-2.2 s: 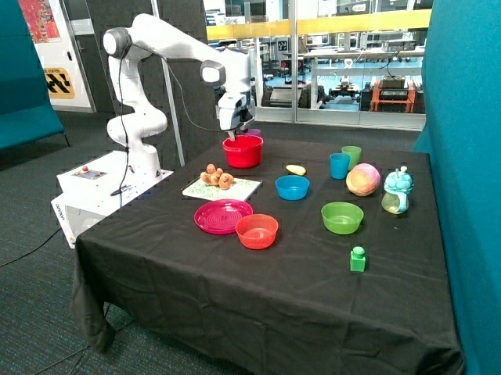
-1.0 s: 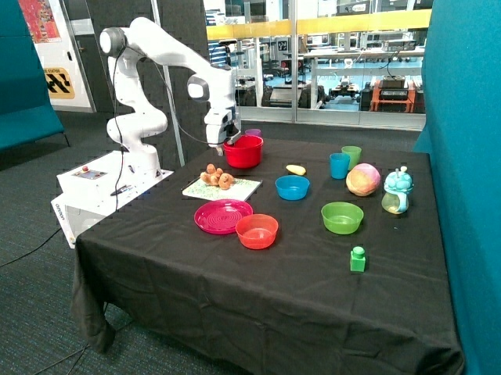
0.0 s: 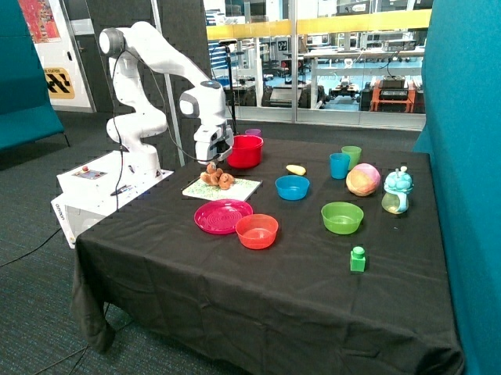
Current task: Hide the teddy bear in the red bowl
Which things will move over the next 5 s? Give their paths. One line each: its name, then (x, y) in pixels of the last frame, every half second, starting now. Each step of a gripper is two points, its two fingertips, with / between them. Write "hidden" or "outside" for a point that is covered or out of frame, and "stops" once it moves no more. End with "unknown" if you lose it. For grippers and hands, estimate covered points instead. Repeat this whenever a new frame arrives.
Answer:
brown teddy bear: (217, 177) (216, 178) (215, 178) (215, 179) (215, 180) (215, 180) (217, 176) (225, 163) (235, 149) (242, 140) (246, 136)
gripper: (216, 168)/(221, 164) (213, 174)/(222, 167) (213, 180)/(223, 172) (211, 186)/(222, 177) (211, 187)/(221, 179) (215, 184)/(216, 183) (216, 182)/(218, 181) (226, 164)/(227, 163) (236, 148)/(236, 147) (243, 135)/(243, 135) (246, 139)/(246, 138)

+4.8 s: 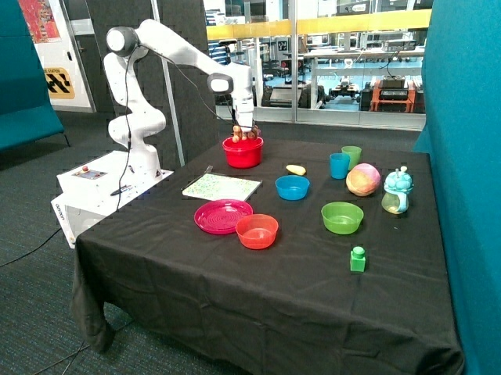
brown teddy bear: (246, 134) (246, 139) (247, 143) (246, 145) (246, 145) (245, 147) (243, 151) (243, 151) (243, 151) (243, 151) hidden
gripper: (245, 137)/(245, 136) (247, 143)/(247, 143) (246, 148)/(246, 147) (246, 149)/(245, 148) (247, 148)/(246, 147) (247, 148)/(245, 144) (246, 145)/(245, 139) (245, 139)/(248, 133) (241, 143)/(246, 139) (231, 152)/(241, 148) (226, 162)/(239, 157)

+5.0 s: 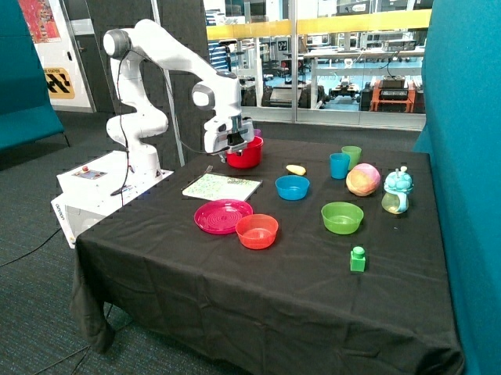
gripper: (226, 162)/(239, 157) (235, 167)/(246, 162) (240, 173)/(250, 168) (240, 178)/(251, 172) (238, 184)/(249, 177) (238, 191)/(250, 184) (237, 197)/(248, 190) (238, 201)/(248, 195) (237, 205)/(247, 199) stops

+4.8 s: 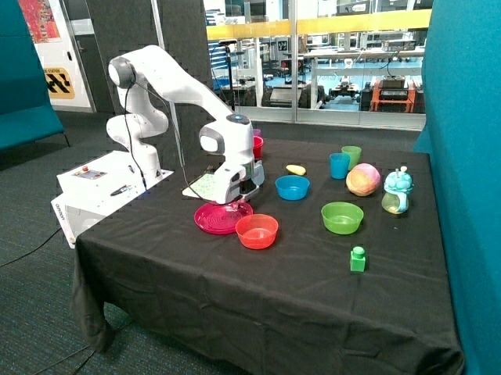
pink plastic plate: (223, 216) (223, 216) (224, 216) (225, 216) (223, 215) (222, 213) (224, 203) (227, 189) (234, 174) (243, 161) (250, 147)
gripper: (238, 207)/(246, 202) (240, 206)/(247, 202) (242, 206)/(244, 204) (242, 205)/(243, 204) (240, 203)/(241, 203) (239, 197)/(239, 197) (238, 185)/(239, 185) (238, 171)/(239, 171) (241, 158)/(242, 157) (247, 145)/(248, 145) (252, 132)/(252, 131)

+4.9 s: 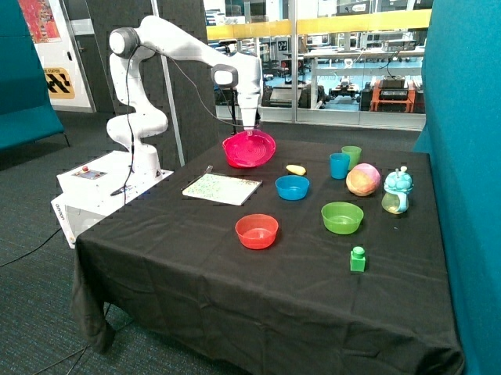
pink plastic plate: (250, 148) (250, 140) (249, 131) (247, 126) (244, 127) (241, 131) (241, 134) (242, 135) (243, 136) stops
gripper: (251, 135)/(251, 135) (250, 122)/(250, 122) (245, 117)/(245, 117) (240, 115)/(240, 115) (236, 117)/(236, 117) (235, 121)/(234, 121) (235, 124)/(235, 123) (236, 125)/(236, 125) (238, 125)/(237, 125) (240, 127)/(237, 125) (244, 127)/(239, 123)

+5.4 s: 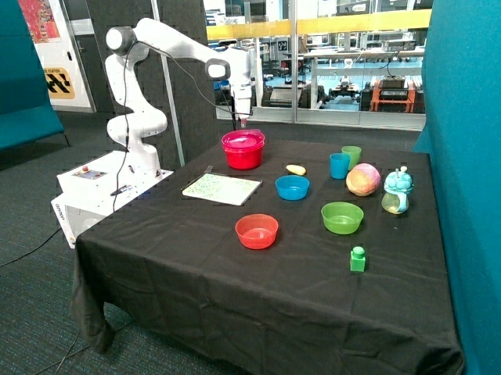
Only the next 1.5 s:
gripper: (244, 127)/(242, 122) (246, 130)/(249, 125) (247, 132)/(250, 128) (247, 134)/(250, 130)

